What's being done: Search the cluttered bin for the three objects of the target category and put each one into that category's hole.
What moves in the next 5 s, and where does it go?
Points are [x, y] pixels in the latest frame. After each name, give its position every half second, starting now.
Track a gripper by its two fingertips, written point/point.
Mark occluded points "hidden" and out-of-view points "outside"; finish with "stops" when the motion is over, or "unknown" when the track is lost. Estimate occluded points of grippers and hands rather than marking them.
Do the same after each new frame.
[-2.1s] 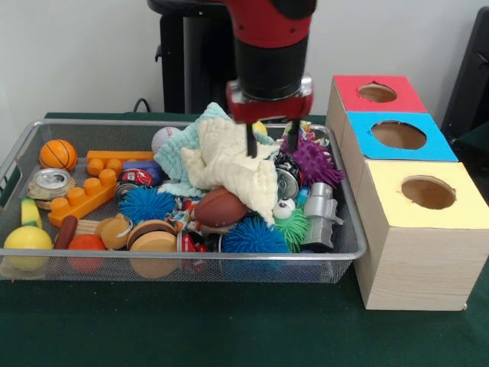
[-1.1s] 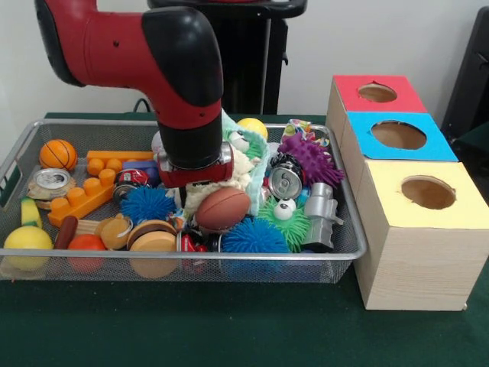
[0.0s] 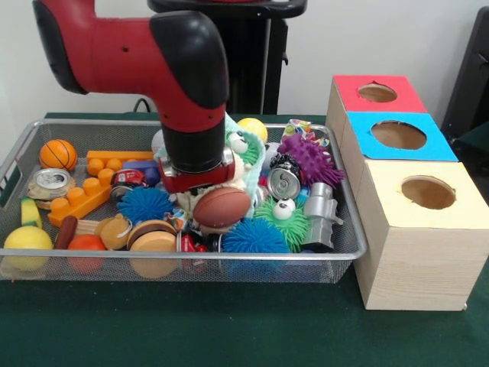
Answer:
cream cloth: [209, 183] [205, 186] [199, 184] [176, 183] [151, 183] [134, 184] [111, 180] [59, 193] [37, 198] [46, 195] [66, 190]
mint cloth: [221, 161] [212, 161] [209, 161] [201, 160] [193, 166] [188, 170] [181, 175] [176, 177] stops
green spiky ball with eyes: [238, 151] [236, 154] [233, 154] [215, 159] [192, 168] [185, 174] [172, 181] [170, 189] stops
blue spiky ball: [145, 206] [141, 208] [136, 209] [118, 207] [93, 206] [83, 209] hidden [90, 208] stops
wooden toy burger: [154, 248] [151, 249] [149, 249] [134, 250] [109, 252] [107, 253] [107, 253] [116, 251] stops
gripper: [201, 216]/[201, 216] [195, 221]/[195, 221] [183, 218]/[183, 218] [159, 219]/[159, 219] [130, 223]/[130, 223] [112, 226]/[112, 226] [82, 225]/[82, 225] [14, 227]/[14, 227] outside [18, 214]/[18, 214] [75, 195]/[66, 201]

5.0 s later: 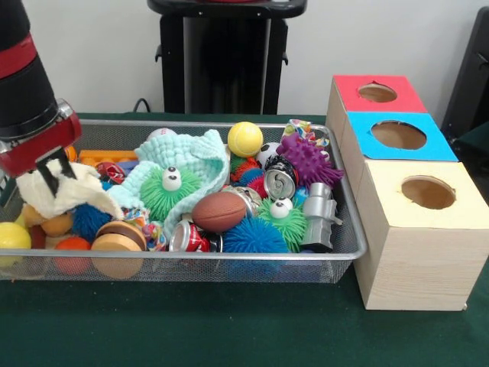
cream cloth: [66, 190] [60, 210] stops
gripper: [60, 201]/[60, 201] [94, 186]/[68, 204] [120, 176]/[95, 194] [187, 155]/[164, 171] [232, 143]/[209, 156] [220, 153]/[197, 162] [186, 176]/[163, 182] [189, 182]/[164, 188] [188, 186]/[163, 192] [187, 203]/[162, 208] [191, 203]/[166, 206]

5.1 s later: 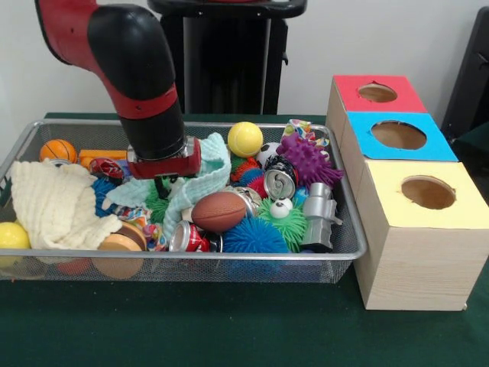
green spiky ball with eyes: [169, 198] [171, 199] [166, 199] [156, 201] [147, 204] [148, 209] [151, 210] stops
brown toy football: [219, 212] [215, 210] [209, 204] stops
wooden toy burger: [118, 250] [118, 250] [118, 250] [118, 250] [109, 251] stops
gripper: [189, 206]/[170, 208] [190, 206]/[189, 206] [179, 206]/[179, 206] [161, 204]/[161, 204] [139, 204]/[139, 204] [150, 203]/[132, 212] [157, 186]/[137, 196] [213, 127]/[192, 141] [246, 131]/[225, 145] [243, 182]/[224, 194] [229, 188]/[212, 199]

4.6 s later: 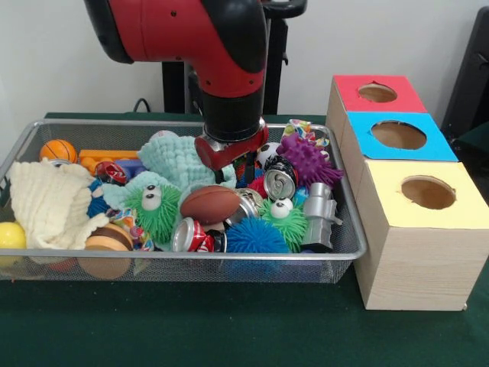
cream cloth: [53, 209] [53, 209] [53, 209] [53, 209] [53, 209] [52, 209] [51, 210] [50, 210] [48, 212] [36, 215] [28, 215]
mint cloth: [176, 177] [172, 179] [169, 180] [158, 180] [138, 187] [127, 185] [115, 179] [112, 180] [101, 183] [86, 191] [83, 205]
green spiky ball with eyes: [152, 210] [152, 210] [152, 210] [153, 213] [149, 215] [147, 215] [145, 213] [146, 213] [144, 212] [136, 213] [135, 222]
multicolored pom-pom toy: hidden hidden hidden hidden [155, 177] [144, 174] [128, 170] [125, 172] [113, 178] [90, 191] [77, 209]
gripper: [244, 186]/[226, 198] [218, 191]/[208, 198] [208, 198]/[208, 198] [181, 183]/[181, 183] [119, 179]/[119, 179] [93, 179]/[93, 179] [91, 178]/[91, 178] [90, 182]/[90, 182] [75, 190]/[75, 190] [46, 196]/[46, 196] [39, 197]/[39, 197]

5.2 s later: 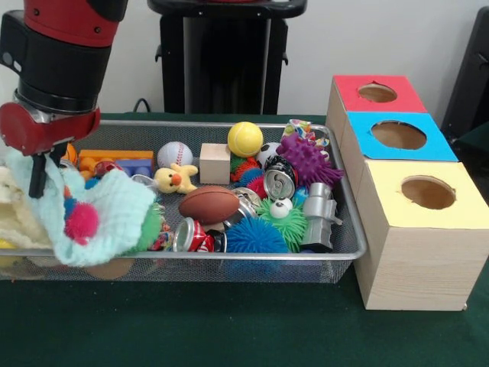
cream cloth: [27, 215] [32, 214] [40, 214] stops
mint cloth: [84, 209] [105, 213] [117, 197] [129, 190] [129, 189] [119, 197] [110, 204] [105, 206] [105, 205] [111, 199] [120, 196]
green spiky ball with eyes: [135, 226] [151, 234] [160, 234] stops
multicolored pom-pom toy: [76, 214] [83, 202] [118, 186] hidden hidden [127, 187] [117, 190] [112, 190] [114, 191] hidden hidden
gripper: [39, 197]/[39, 197] [68, 176]/[68, 176] [114, 158]/[114, 158] [148, 157]/[148, 157] [151, 159]/[151, 159] [119, 176]/[119, 176] [85, 180]/[85, 180] [79, 176]/[60, 190] [80, 177]/[57, 191] [126, 173]/[101, 187] [192, 141]/[162, 151]

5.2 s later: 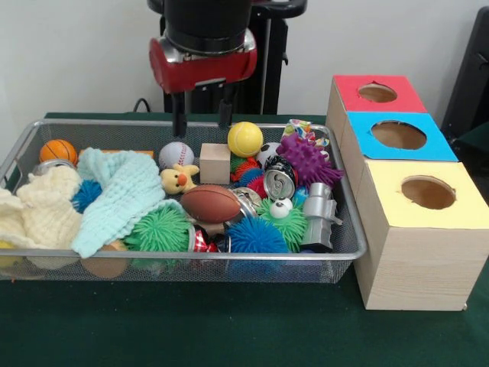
gripper: [212, 130]/[181, 138] [212, 113]/[179, 117] [165, 154]/[130, 153] [171, 178]/[140, 179] [189, 167]/[160, 169] [199, 170]/[170, 173] [207, 173]/[180, 176] [212, 182]/[186, 186] [214, 191]/[188, 194] [206, 196]/[180, 200] [185, 211]/[158, 216]

